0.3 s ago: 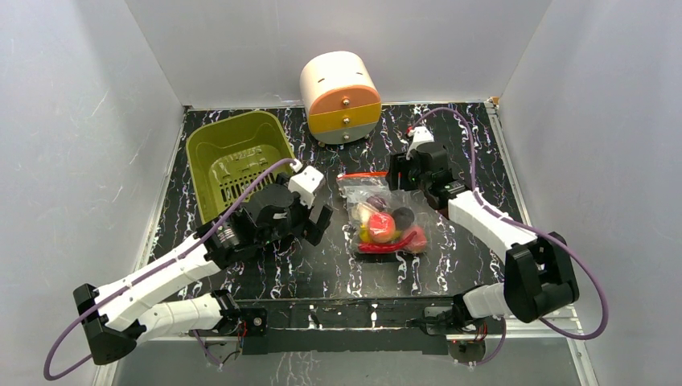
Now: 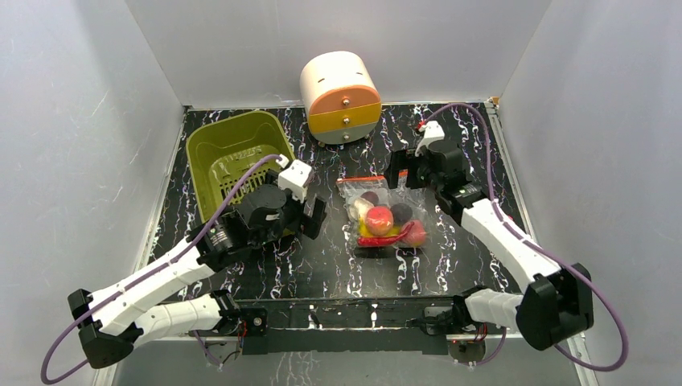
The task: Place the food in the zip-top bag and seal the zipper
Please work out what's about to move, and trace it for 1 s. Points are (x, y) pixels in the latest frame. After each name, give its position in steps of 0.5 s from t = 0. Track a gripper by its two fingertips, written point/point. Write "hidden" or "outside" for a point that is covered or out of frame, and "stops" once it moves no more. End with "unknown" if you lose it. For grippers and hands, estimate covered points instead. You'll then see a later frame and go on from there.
left gripper: (321, 200)/(292, 192) (319, 182)/(287, 180) (295, 169)/(257, 171)
right gripper: (391, 187)/(412, 187) (410, 185)/(433, 190) (422, 196)/(447, 206)

